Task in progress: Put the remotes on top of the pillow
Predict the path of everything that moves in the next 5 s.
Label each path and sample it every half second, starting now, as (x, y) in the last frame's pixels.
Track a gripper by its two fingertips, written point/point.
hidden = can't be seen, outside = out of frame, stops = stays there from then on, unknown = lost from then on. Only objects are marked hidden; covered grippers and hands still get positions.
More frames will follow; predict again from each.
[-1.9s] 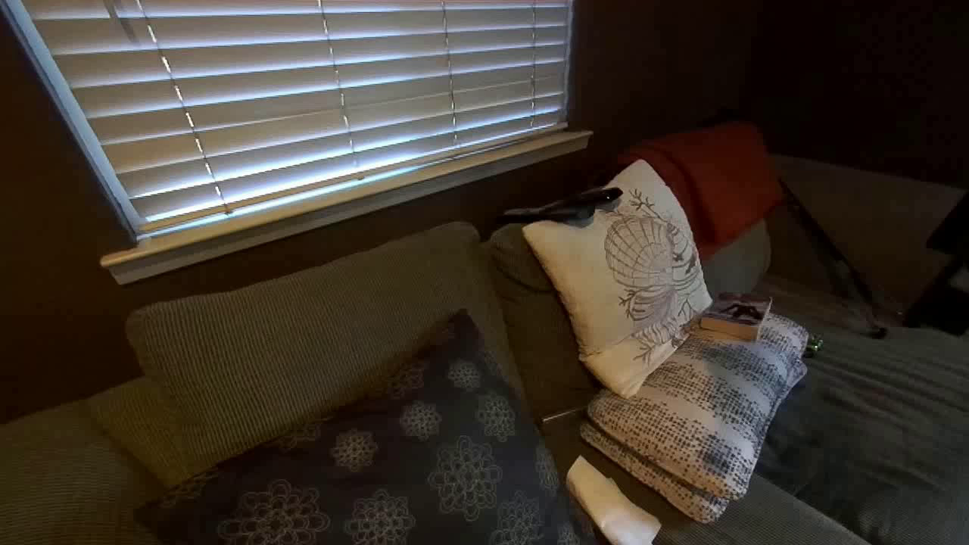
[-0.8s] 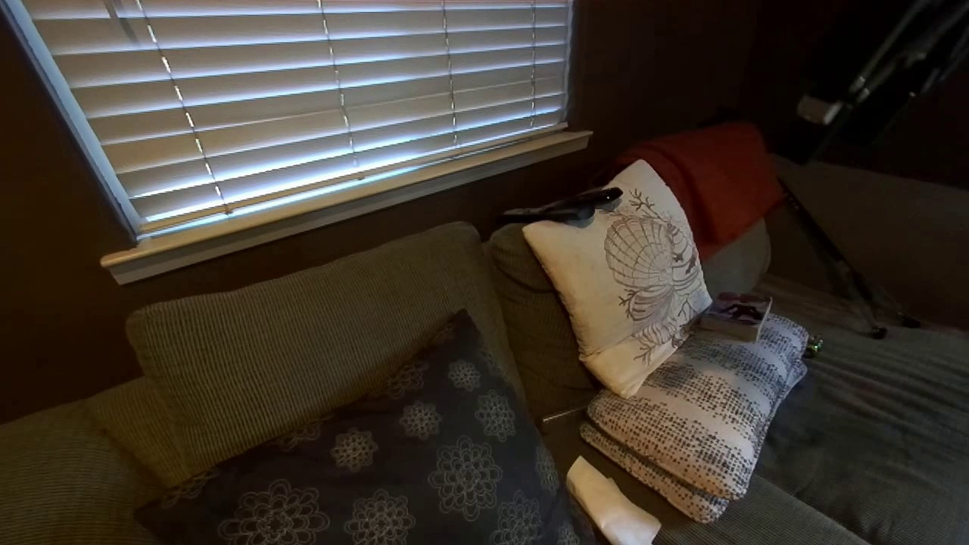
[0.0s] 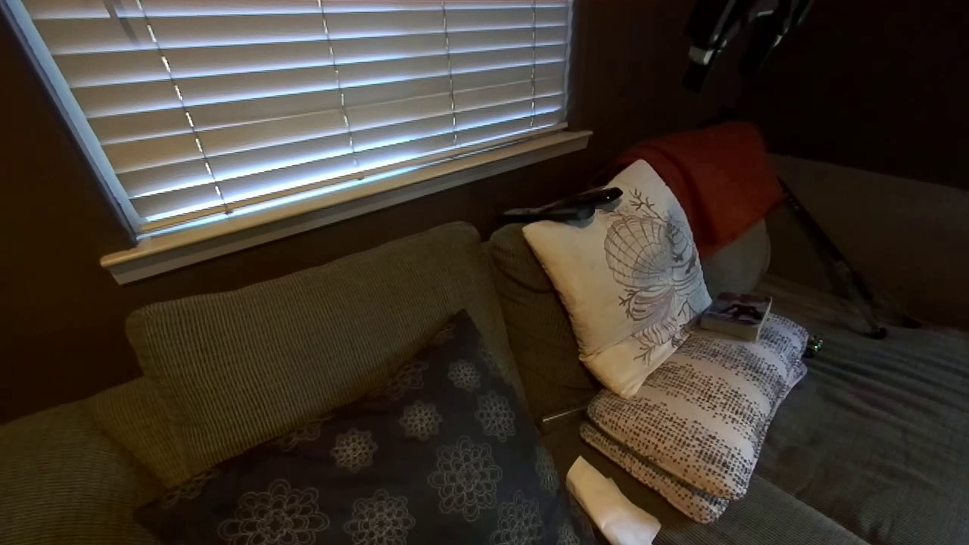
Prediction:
gripper: (745, 70)/(694, 84) (735, 75)/(688, 91) (735, 68)/(687, 82) (714, 52)/(668, 66) (675, 73)/(641, 92) (642, 100)/(615, 116) (633, 109)/(605, 124) (608, 125)/(580, 139) (595, 151)/(566, 162) (588, 164)/(559, 174) (582, 181)/(553, 191)

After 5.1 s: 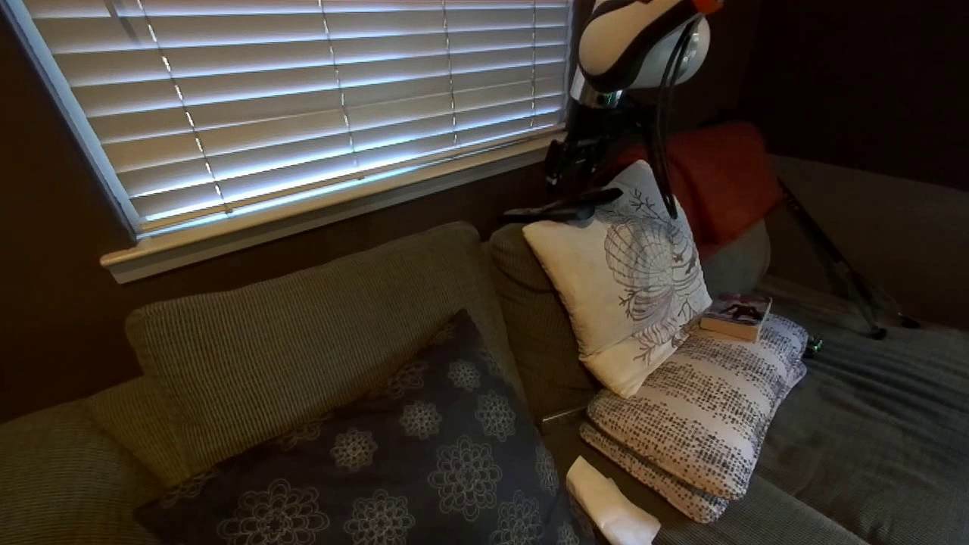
long black remote: (548, 213) (548, 213) (548, 214) (547, 215) (546, 215) (545, 215) (539, 213) (533, 211) (535, 203) (556, 205) (584, 210)
gripper: (582, 183)/(553, 194) (578, 195)/(549, 205) (574, 204)/(545, 214) (570, 209)/(541, 220) (563, 215)/(542, 223) (562, 216)/(542, 223) (560, 215)/(540, 223) (551, 211)/(531, 219) (556, 200)/(537, 210) (585, 197)/(569, 208) (611, 204)/(595, 215)

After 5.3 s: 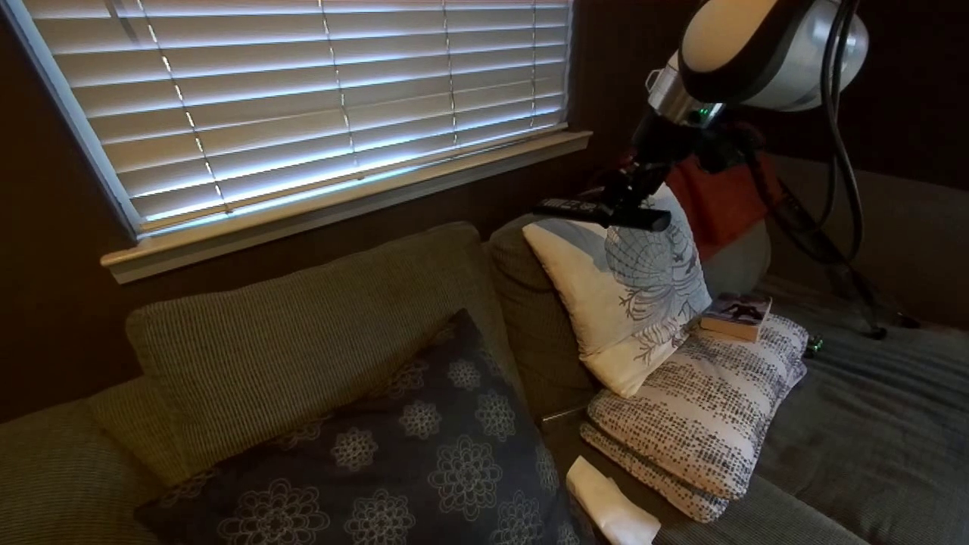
long black remote: (603, 213) (626, 219) (653, 229) (676, 242) (681, 263) (686, 280) (686, 296) (682, 310) (652, 371) (642, 391) (642, 391)
gripper: (623, 217)/(603, 225) (648, 224)/(622, 224) (668, 233)/(636, 228) (695, 249)/(660, 241) (697, 273)/(660, 264) (698, 289)/(662, 278) (703, 305)/(667, 294) (701, 314)/(666, 304) (699, 303)/(649, 289) (691, 297)/(641, 282) (687, 249)/(635, 236)

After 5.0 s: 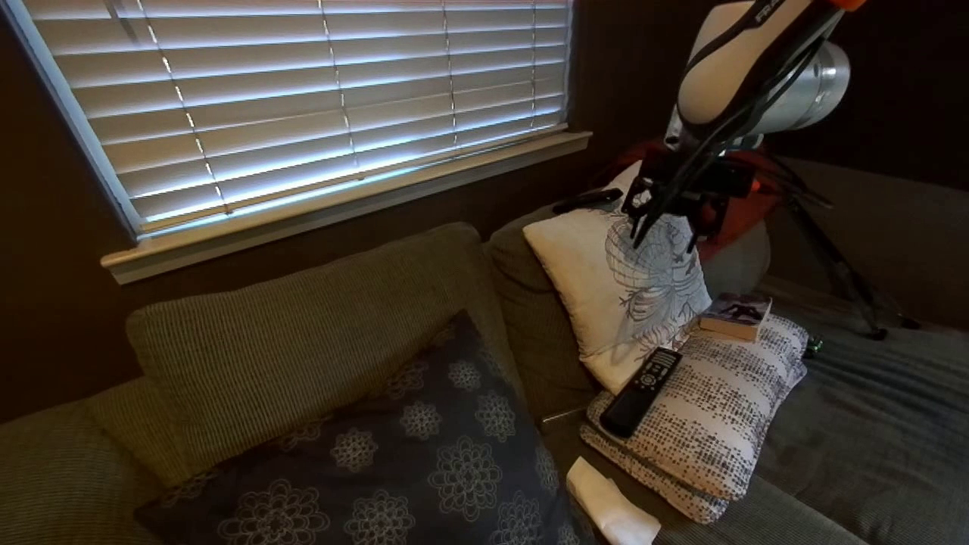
gripper: (687, 249)/(635, 236) (691, 170)/(639, 163) (684, 117)/(640, 120) (665, 114)/(626, 121) (664, 117)/(627, 128) (642, 130)/(611, 145) (621, 151)/(595, 167) (608, 174)/(582, 189) (602, 186)/(577, 201) (596, 194)/(572, 209) (589, 198)/(573, 208)

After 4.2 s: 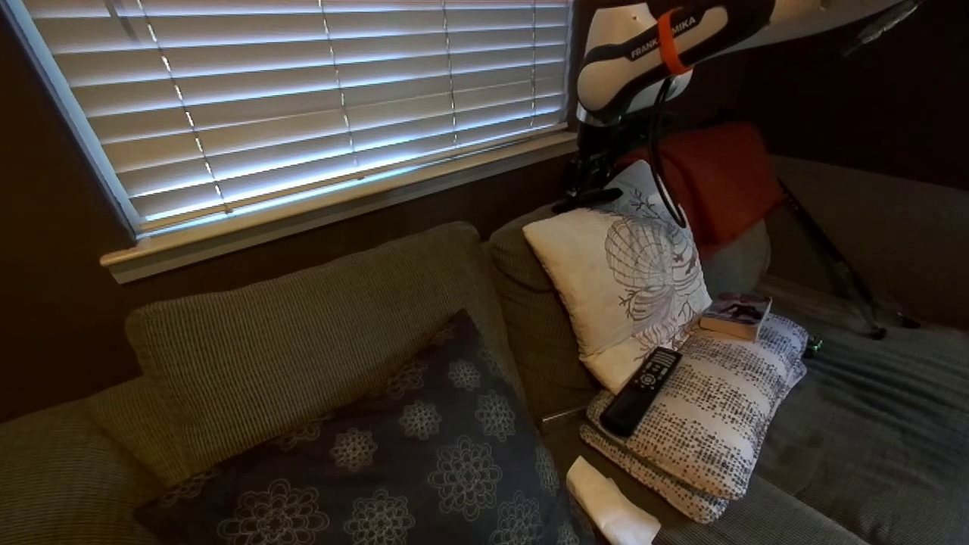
short black remote: (587, 200) (585, 200) (583, 200) (581, 189) (596, 173) (615, 174) (650, 200) (718, 238) (760, 257) (763, 256) (762, 275)
gripper: (600, 188)/(574, 204) (592, 199)/(573, 211) (588, 197)/(572, 207) (585, 187)/(568, 197) (601, 169)/(583, 178) (621, 173)/(597, 178) (657, 199)/(630, 202) (730, 239)/(695, 238) (773, 261)/(735, 252) (779, 262)/(741, 251) (782, 278)/(743, 269)

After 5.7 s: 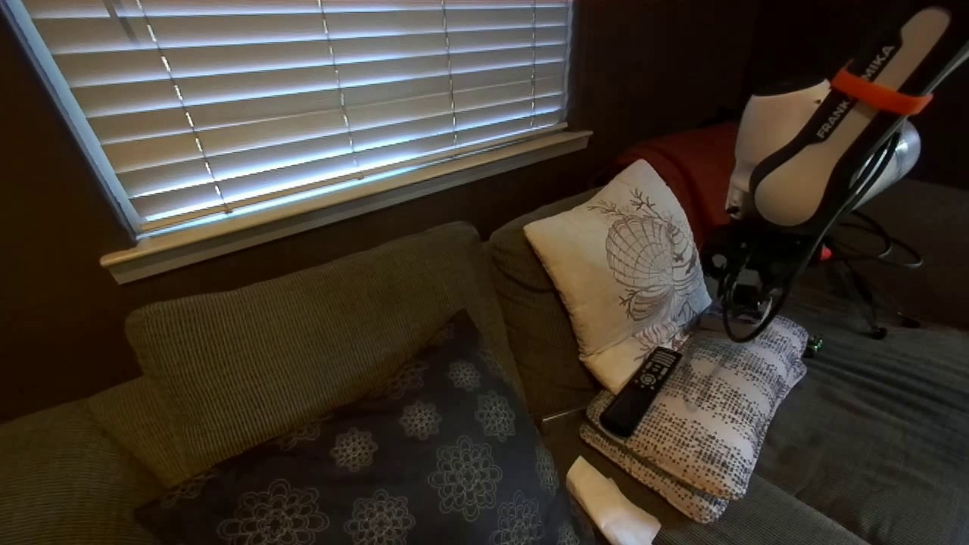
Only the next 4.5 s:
short black remote: (745, 304) (731, 314) (718, 324) (712, 335) (712, 352) (712, 362) stops
gripper: (757, 300)/(721, 293) (745, 319)/(711, 312) (731, 330)/(699, 322) (733, 341)/(701, 335) (738, 343)/(705, 337) (744, 338)/(695, 329) (748, 333)/(697, 324) (780, 302)/(724, 300) (798, 253)/(746, 264) (802, 215)/(762, 239)

